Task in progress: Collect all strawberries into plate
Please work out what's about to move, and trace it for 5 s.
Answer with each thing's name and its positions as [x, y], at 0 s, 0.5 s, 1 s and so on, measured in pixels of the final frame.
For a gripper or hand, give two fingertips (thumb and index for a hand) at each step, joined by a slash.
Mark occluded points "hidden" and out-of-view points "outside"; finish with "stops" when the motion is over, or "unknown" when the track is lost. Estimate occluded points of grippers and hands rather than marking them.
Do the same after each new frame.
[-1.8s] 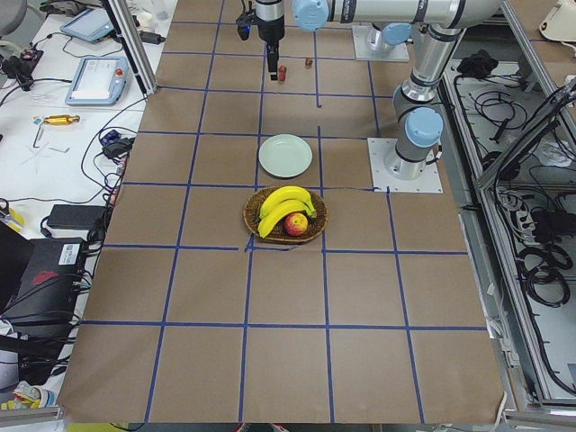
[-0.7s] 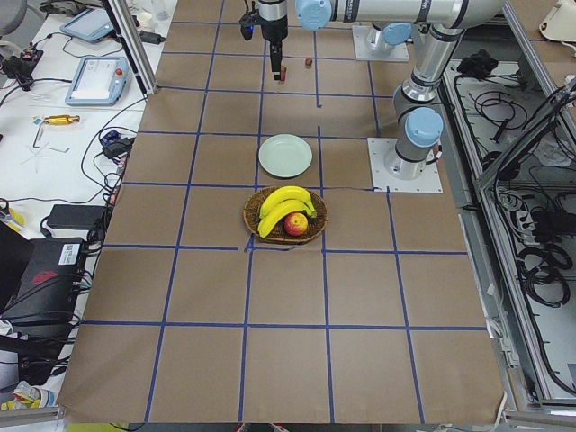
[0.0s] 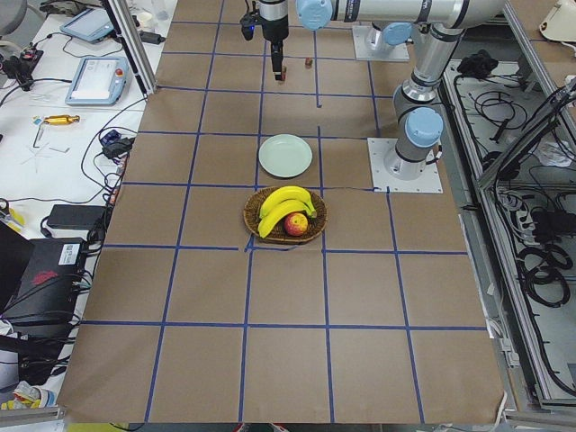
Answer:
hand on the left: outside outside outside [502, 335]/[500, 344] [476, 246]/[473, 254] [466, 169]/[464, 177] [483, 143]/[481, 151] outside outside outside outside
robot's right gripper: outside [275, 4]/outside [274, 17]/[272, 6] [281, 46]/[279, 35] [285, 64]/[282, 53] [284, 73]/[280, 62] [285, 79]/[281, 69] [286, 82]/[283, 72] stops

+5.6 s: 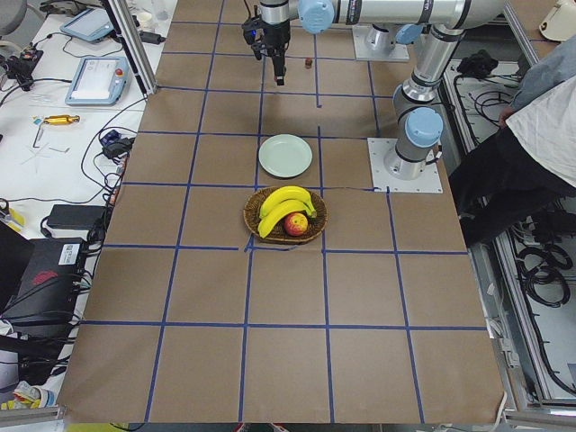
hand on the right: outside outside outside outside outside outside outside outside outside [461, 84]/[456, 85] [478, 113]/[472, 114]
robot's right gripper: [280, 82]/[279, 78] [288, 94]/[285, 89] [293, 99]/[290, 95] [295, 102]/[292, 97] [296, 99]/[289, 87] [286, 74]/[280, 60] [279, 63]/[275, 49] [283, 69]/[280, 58] [285, 74]/[283, 63] stops

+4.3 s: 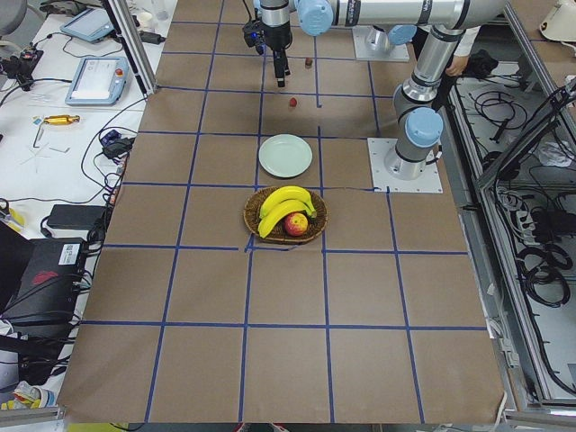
red strawberry: hidden hidden hidden [268, 81] [270, 88] [273, 99] stops
hand on the right: [455, 73]/[450, 75] [472, 103]/[466, 104] [480, 126]/[473, 127] [468, 139]/[461, 139] [477, 171]/[468, 170] [496, 213]/[487, 212] [500, 261]/[489, 258] outside outside outside outside
robot's right gripper: [288, 75]/[286, 65] [286, 71]/[286, 68] [279, 67]/[279, 63] [274, 76]/[274, 73] [275, 94]/[274, 90] [279, 100]/[278, 96] [279, 99]/[276, 89] [283, 72]/[279, 58] [288, 58]/[292, 42] [291, 59]/[302, 45] [293, 63]/[305, 52]

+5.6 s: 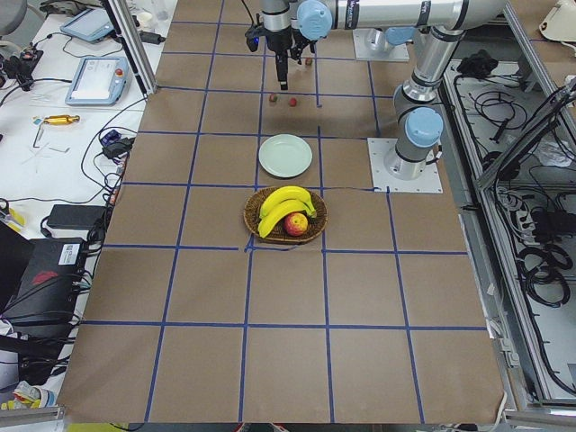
red strawberry: [309, 62] hidden hidden hidden hidden hidden hidden [276, 103] stops
robot's right gripper: [300, 65]/[312, 54] [302, 65]/[312, 56] [303, 63]/[308, 59] [289, 55]/[293, 52] [271, 58]/[276, 55] [266, 82]/[270, 78] [272, 98]/[275, 94] [274, 104]/[277, 100] [275, 106]/[280, 99] [271, 92]/[279, 81] [270, 48]/[274, 35]

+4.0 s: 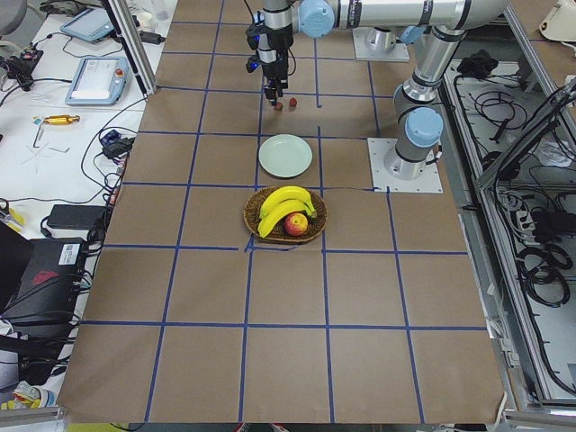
robot's left gripper: [285, 89]/[285, 74] [285, 89]/[285, 73] [284, 87]/[284, 71] [281, 78]/[284, 63] [274, 80]/[275, 64] [269, 83]/[269, 67] [270, 94]/[271, 78] [271, 103]/[275, 87] [272, 108]/[277, 92] [273, 115]/[279, 98] [276, 117]/[281, 102]
robot's right gripper: [275, 106]/[280, 98] [271, 90]/[279, 78] [270, 43]/[274, 30] [274, 8]/outside outside outside outside [305, 4]/outside [306, 8]/outside [306, 11]/outside [305, 15]/[303, 3]

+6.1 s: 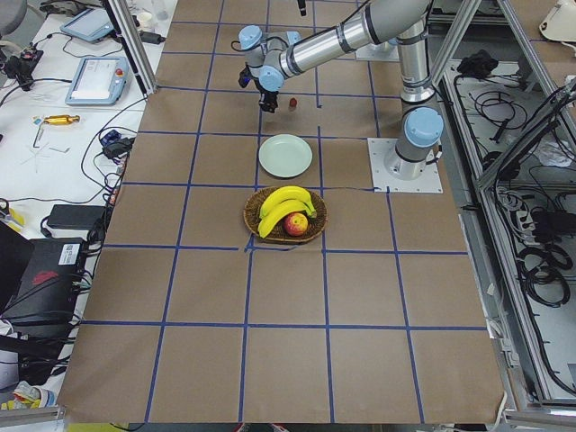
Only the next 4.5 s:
red strawberry: hidden hidden hidden [284, 157] [292, 160] stops
robot's left gripper: [273, 114]/[275, 109] [272, 132]/[276, 127] [283, 153]/[287, 147] [282, 157]/[288, 147] [268, 144]/[279, 129] [260, 122]/[270, 107] [260, 103]/[272, 88] [259, 102]/[271, 88] [262, 104]/[273, 91] [267, 103]/[274, 93]

